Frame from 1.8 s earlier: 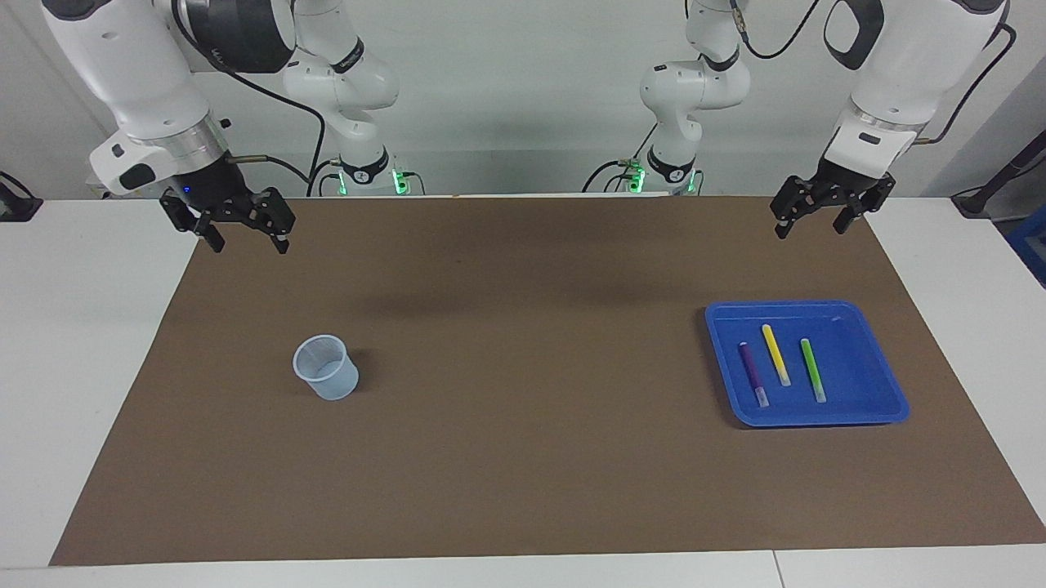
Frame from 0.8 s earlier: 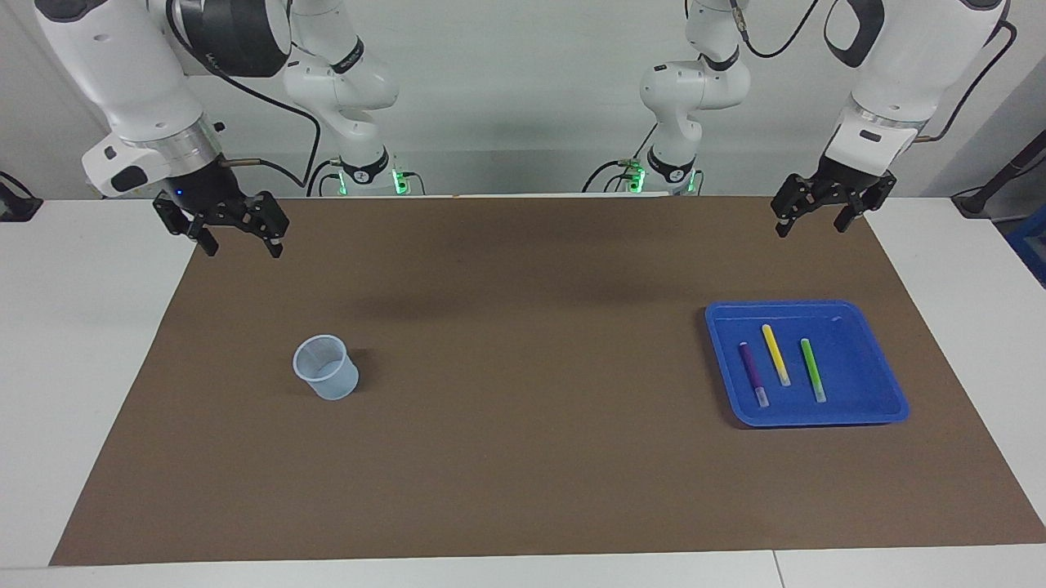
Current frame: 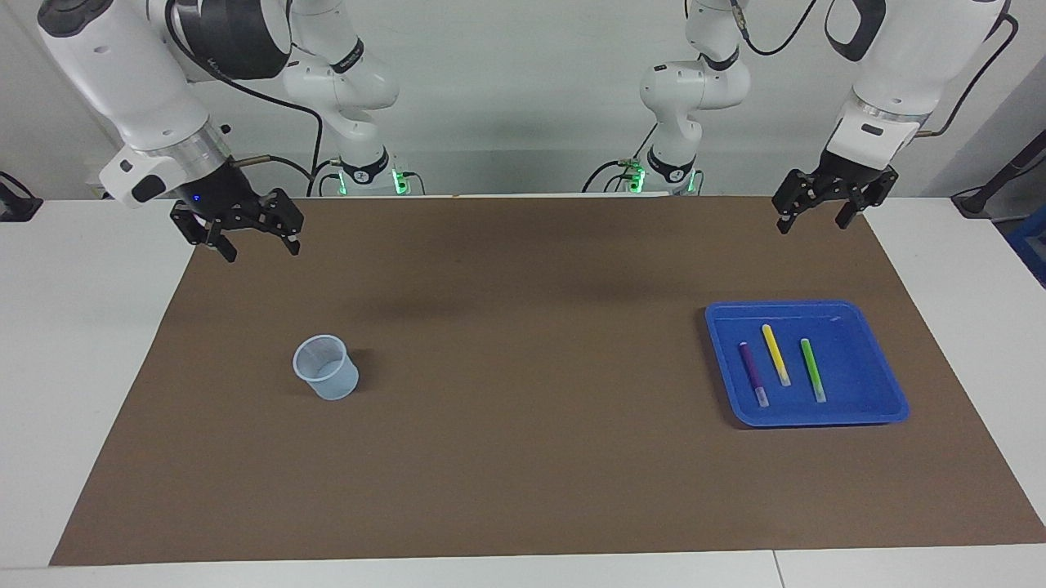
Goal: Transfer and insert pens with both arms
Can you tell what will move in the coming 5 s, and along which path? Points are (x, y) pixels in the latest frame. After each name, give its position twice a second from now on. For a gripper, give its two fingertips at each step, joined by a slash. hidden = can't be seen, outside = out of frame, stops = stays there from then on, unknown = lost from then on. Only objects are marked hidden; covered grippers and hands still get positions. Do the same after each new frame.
robot's left gripper: (786, 229)/(840, 224) (784, 228)/(840, 225) (784, 228)/(839, 225) (779, 237)/(833, 235) (783, 258)/(834, 257) (797, 296)/(846, 295) (784, 345)/(830, 344) (775, 364)/(819, 363) (761, 372)/(802, 371) (754, 372)/(793, 372) (746, 372)/(780, 373)
robot's right gripper: (235, 257)/(294, 250) (233, 254)/(293, 250) (242, 251)/(304, 249) (243, 251)/(304, 249) (249, 249)/(311, 249) (251, 249)/(313, 249) (251, 246)/(312, 246) stops

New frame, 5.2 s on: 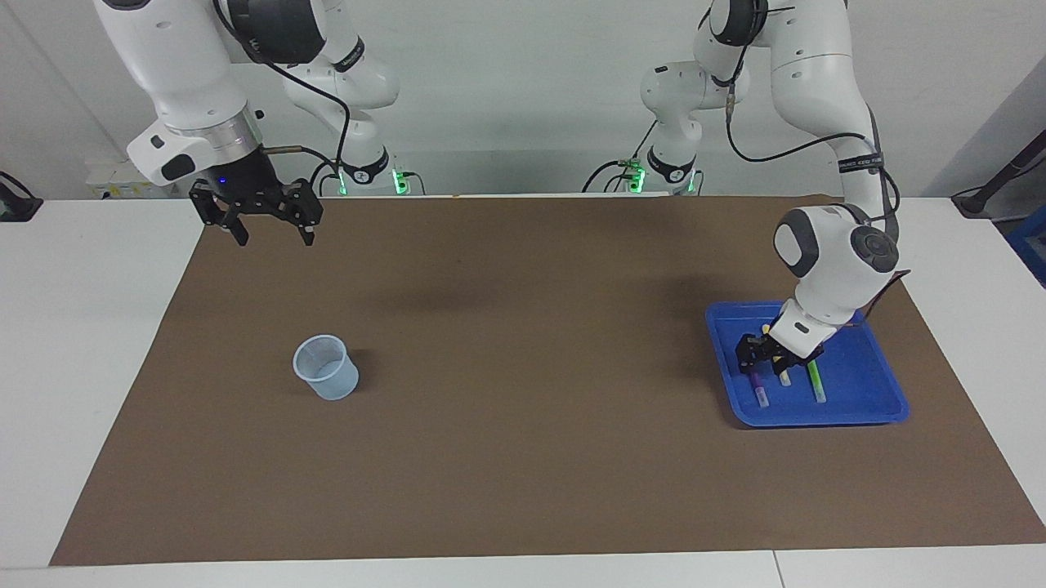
purple pen: (753, 374) (753, 374) (753, 374) (753, 374) (753, 374) (752, 374) (766, 364) (774, 357) (751, 340) (691, 328) (641, 318)
robot's left gripper: (744, 372)/(776, 373) (745, 374)/(773, 375) (743, 373)/(769, 374) (743, 374)/(760, 375) (745, 375)/(759, 375) (748, 375)/(755, 375) (759, 366)/(767, 366) (774, 354)/(782, 355) (752, 340)/(758, 339) (686, 330)/(690, 326) (628, 320)/(630, 314)
robot's right gripper: (247, 241)/(308, 240) (248, 240)/(309, 240) (249, 241)/(310, 240) (249, 241)/(310, 241) (249, 241)/(310, 241) (249, 241)/(310, 241) (249, 241)/(310, 241) (249, 241)/(310, 241) (256, 241)/(317, 240) (303, 240)/(360, 229) (341, 241)/(389, 224)

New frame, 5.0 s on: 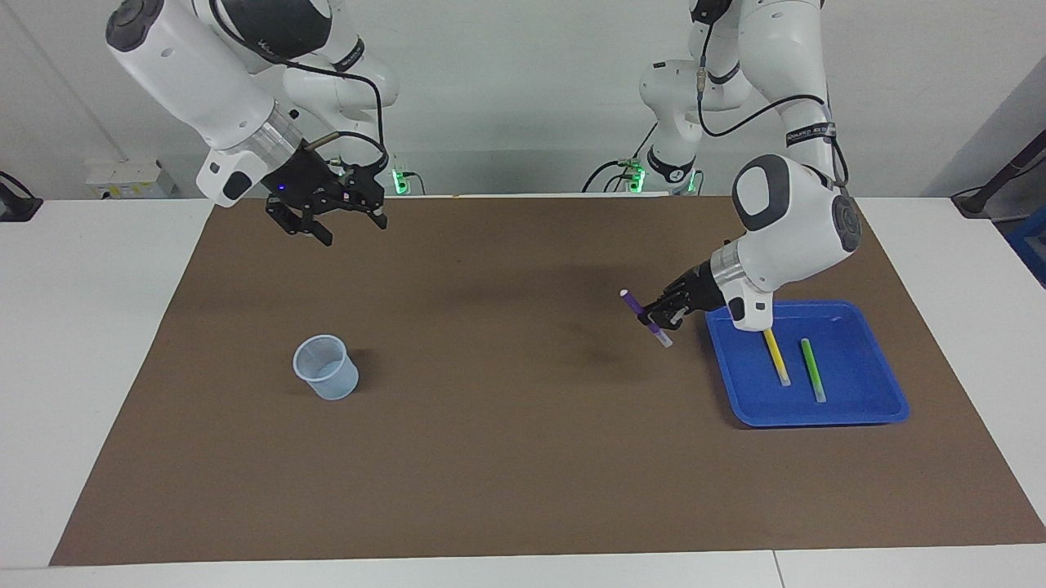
purple pen: (646, 319) (587, 312) (542, 304) (503, 292) (489, 286) stops
robot's left gripper: (632, 320)/(635, 314) (565, 315)/(566, 308) (540, 310)/(540, 302) (501, 298)/(501, 291) (483, 290)/(483, 282) stops
robot's right gripper: (338, 241)/(386, 224) (385, 242)/(426, 227) (395, 246)/(434, 236) (417, 268)/(450, 260) (427, 275)/(459, 268) (432, 270)/(460, 264) (435, 269)/(463, 263) (450, 269)/(478, 262) (453, 274)/(474, 269) stops

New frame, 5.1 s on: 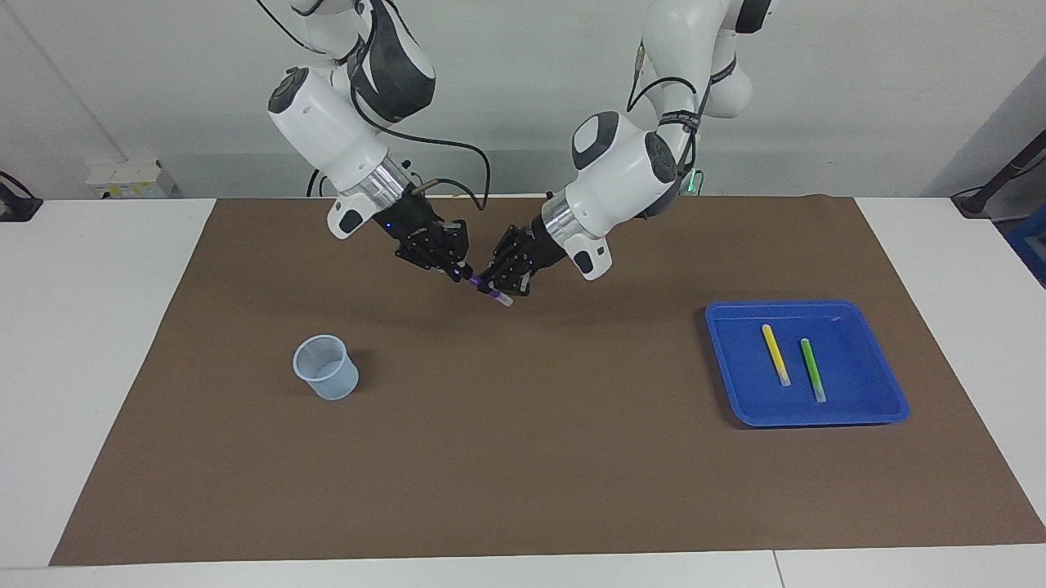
purple pen: (484, 286) (459, 291) (391, 304) (321, 314) (295, 318) (291, 325) (301, 334) (311, 369) (312, 371) (319, 369) (330, 368)
robot's left gripper: (481, 291)/(481, 284) (483, 300)/(482, 273) (491, 306)/(493, 266) (506, 296)/(521, 266) (550, 298)/(582, 278) (614, 307)/(656, 296) (677, 315)/(723, 314) (734, 336)/(777, 332) (749, 349)/(791, 345) (756, 357)/(797, 354) (764, 360)/(803, 358)
robot's right gripper: (461, 278)/(469, 275) (455, 282)/(463, 279) (372, 297)/(382, 294) (294, 307)/(306, 303) (274, 309)/(286, 305) (274, 321)/(286, 316) (287, 325)/(299, 321) (278, 331)/(311, 320) (263, 331)/(319, 311) stops

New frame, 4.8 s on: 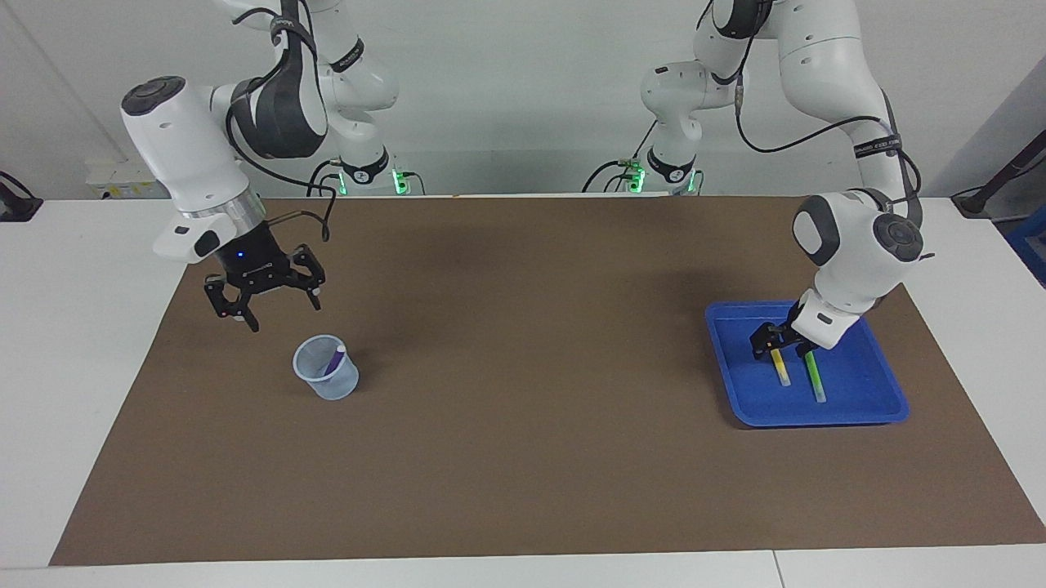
yellow pen: (776, 354) (776, 354) (776, 354) (776, 354) (777, 355) (782, 355) (782, 354) (751, 337) (710, 323) (660, 315) (612, 308)
robot's left gripper: (758, 358)/(798, 355) (770, 362)/(806, 360) (768, 362)/(794, 361) (767, 361)/(791, 360) (770, 361)/(785, 361) (775, 361)/(783, 360) (783, 362)/(791, 362) (753, 344)/(761, 343) (703, 330)/(707, 326) (656, 324)/(658, 318) (614, 317)/(616, 310)
robot's right gripper: (259, 328)/(316, 308) (264, 318)/(320, 298) (275, 307)/(331, 290) (282, 303)/(337, 286) (301, 286)/(354, 274) (363, 267)/(409, 257) (404, 255)/(444, 246) (436, 245)/(475, 241) (456, 240)/(494, 240) (484, 241)/(521, 243) (499, 259)/(527, 260)

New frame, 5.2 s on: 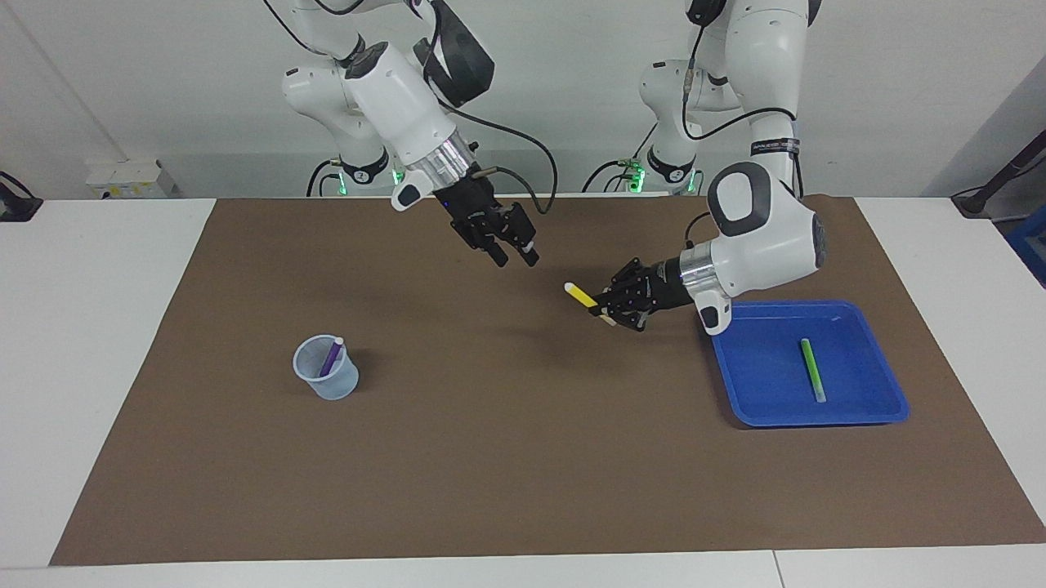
yellow pen: (590, 304) (562, 299) (552, 297) (547, 296) (547, 296) (545, 297) (503, 298) (436, 296) (345, 302) (297, 302) (289, 304)
robot's left gripper: (593, 314)/(593, 306) (560, 307)/(560, 299) (548, 302)/(549, 294) (549, 303)/(549, 295) (548, 304)/(549, 297) (550, 313)/(552, 280) (585, 312)/(597, 274) (600, 305)/(626, 280) (654, 314)/(690, 303) (701, 326)/(742, 322) (759, 357)/(801, 354)
robot's right gripper: (505, 263)/(533, 262) (511, 280)/(540, 275) (522, 282)/(546, 278) (531, 284)/(540, 283) (531, 286)/(540, 284) (527, 288)/(536, 286) (494, 290)/(503, 287) (391, 287)/(401, 285) (329, 292)/(340, 289) (282, 292)/(294, 289) (282, 302)/(294, 298)

